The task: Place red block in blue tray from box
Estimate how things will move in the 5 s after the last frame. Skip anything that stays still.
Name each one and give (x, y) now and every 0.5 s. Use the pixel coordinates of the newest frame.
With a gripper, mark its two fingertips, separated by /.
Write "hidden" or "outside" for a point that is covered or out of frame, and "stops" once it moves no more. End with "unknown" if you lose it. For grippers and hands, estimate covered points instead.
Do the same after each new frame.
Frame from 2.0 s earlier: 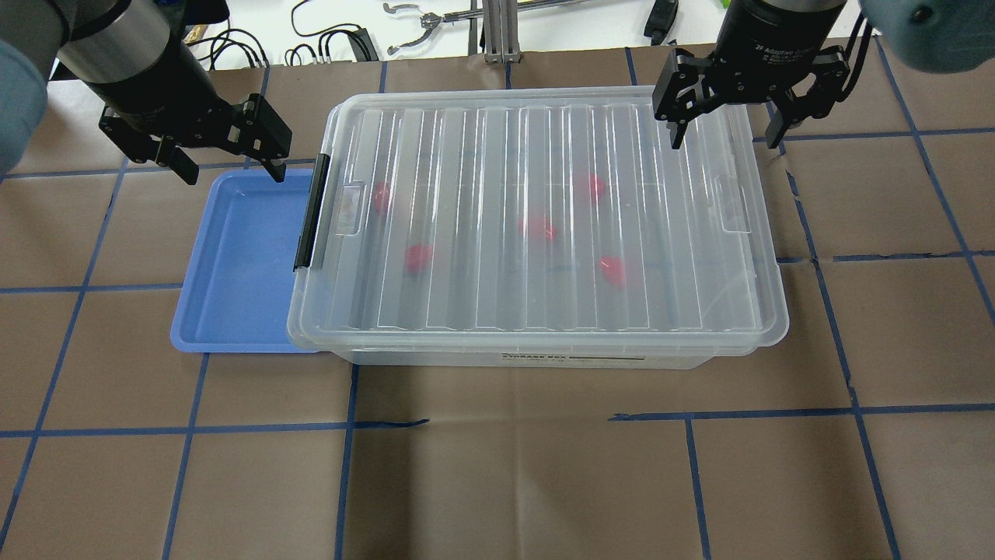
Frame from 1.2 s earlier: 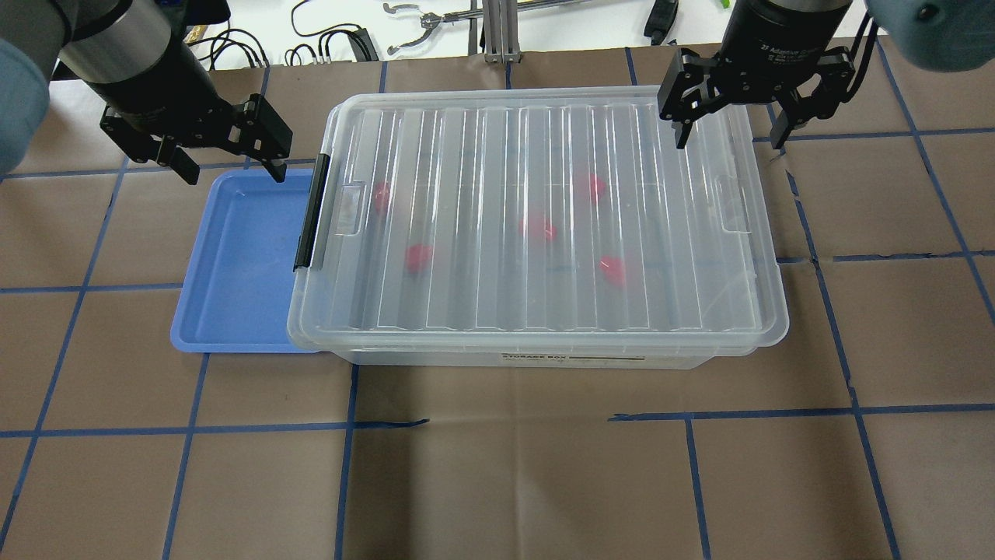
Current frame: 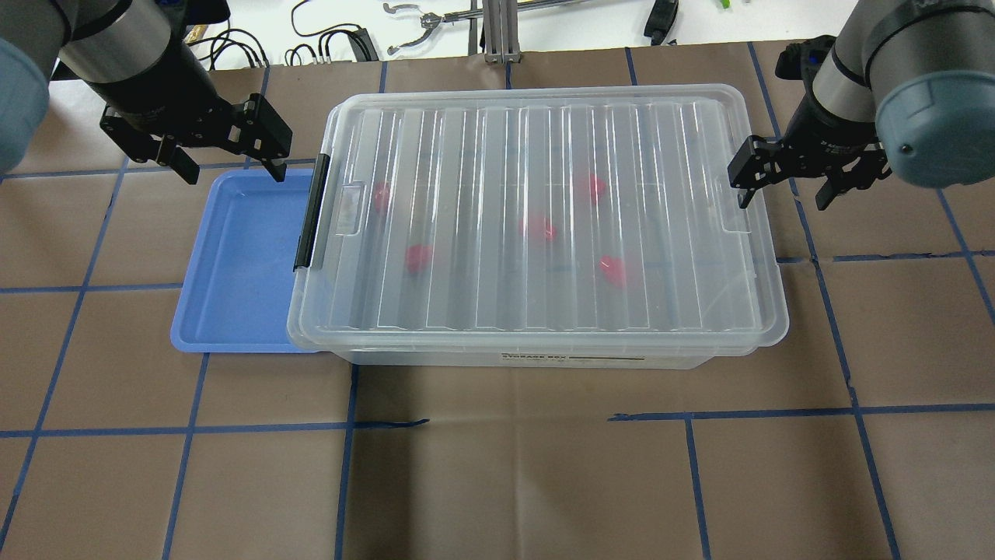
clear plastic lid: (541, 215) (541, 215) (541, 215) (566, 213) (609, 213) (653, 213) (675, 212) stops
robot's left gripper: (200, 177)/(280, 174) (201, 177)/(280, 175) (202, 178)/(281, 175) (202, 178)/(281, 175) (202, 178)/(281, 175) (204, 176)/(281, 182) (212, 170)/(279, 194) (235, 174)/(281, 217) (263, 175)/(279, 233) (315, 178)/(319, 236) (352, 185)/(353, 240)
robot's right gripper: (745, 201)/(817, 203) (745, 218)/(815, 218) (751, 224)/(819, 221) (775, 223)/(842, 219) (821, 223)/(888, 219) (868, 225)/(936, 221) (894, 222)/(965, 216) (912, 203)/(987, 196) (903, 152)/(990, 148) (762, 128)/(852, 132) (687, 144)/(776, 150)

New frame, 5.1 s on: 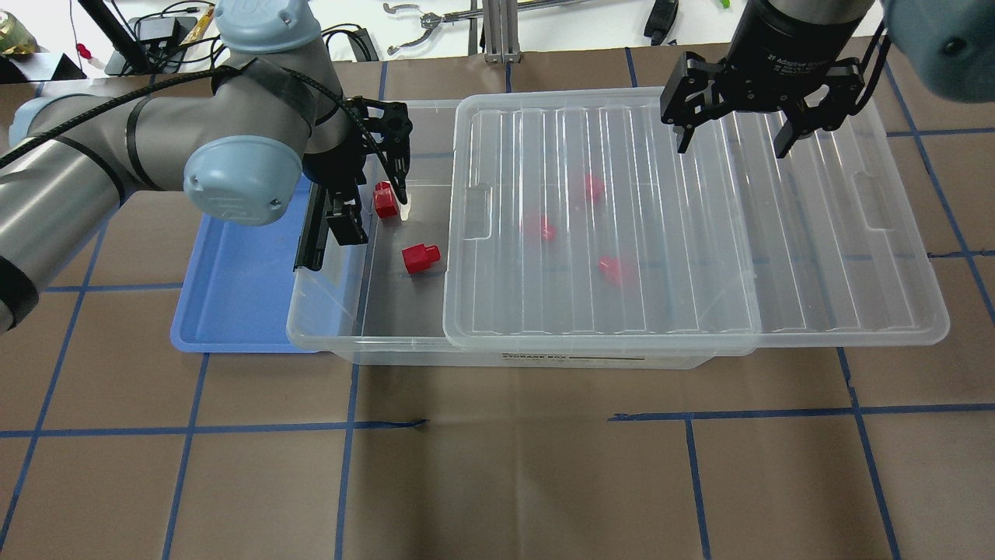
red block: (420, 258) (420, 258) (420, 258) (421, 257) (418, 252) (405, 232) (357, 194) (307, 172) (251, 184) (245, 216) (267, 248)
robot's left gripper: (359, 185)/(360, 239) (394, 202)/(397, 252) (407, 223)/(411, 270) (418, 232)/(421, 275) (421, 244)/(422, 262) (408, 225)/(410, 244) (358, 188)/(360, 208) (311, 166)/(311, 189) (242, 175)/(239, 197) (258, 214)/(254, 233) (275, 240)/(272, 259)
robot's right gripper: (684, 146)/(773, 151) (682, 151)/(770, 156) (683, 152)/(770, 154) (684, 152)/(771, 154) (684, 153)/(771, 156) (684, 154)/(771, 156) (685, 154)/(772, 156) (721, 144)/(808, 142) (861, 146)/(944, 141) (950, 165)/outside (959, 188)/outside

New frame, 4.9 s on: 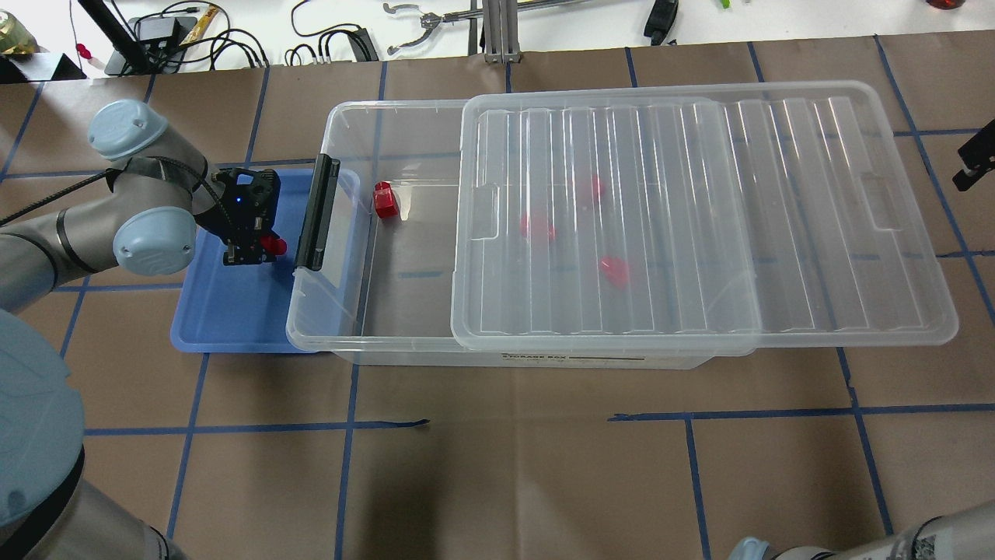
clear plastic lid: (689, 212) (689, 212) (689, 212) (674, 210) (652, 210) (627, 210) (607, 213) (589, 216) (570, 218) (555, 217) (547, 216)
robot's left gripper: (274, 238)/(271, 257) (270, 216)/(264, 259) (233, 178)/(229, 229) (228, 138)/(249, 189) (266, 138)/(321, 168) (248, 141)/(322, 152) (256, 153)/(334, 150) stops
robot's right gripper: (962, 184)/outside (944, 204)/outside (929, 220)/outside (910, 218)/(979, 218) (888, 212)/(956, 211) (864, 209)/(932, 208) (848, 218)/(917, 218) (817, 220)/(884, 222) (801, 225)/(868, 227) (779, 224)/(846, 223) (786, 201)/(855, 199)

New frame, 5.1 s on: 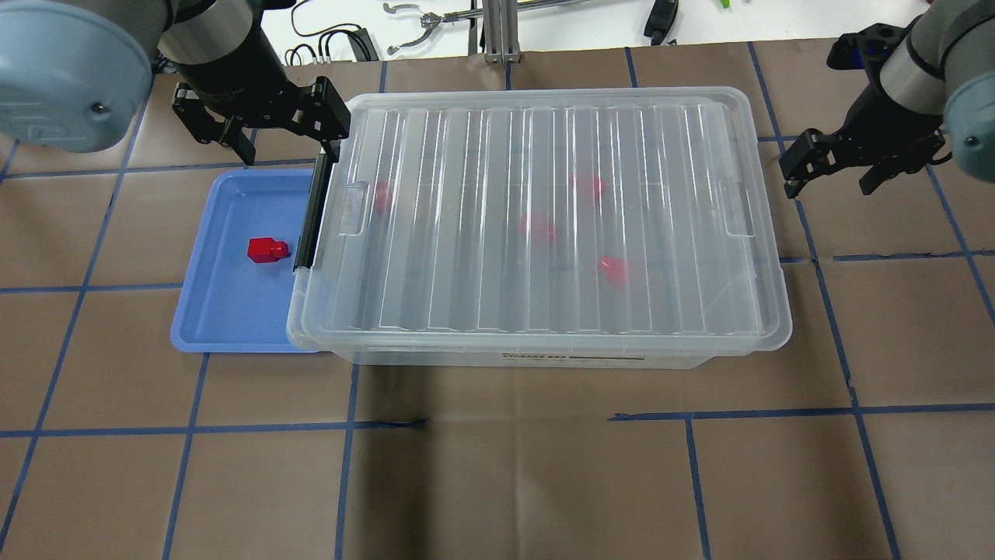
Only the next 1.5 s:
robot's right gripper: (791, 191)/(861, 188) (783, 134)/(863, 129) (709, 123)/(796, 121) (687, 134)/(774, 135)

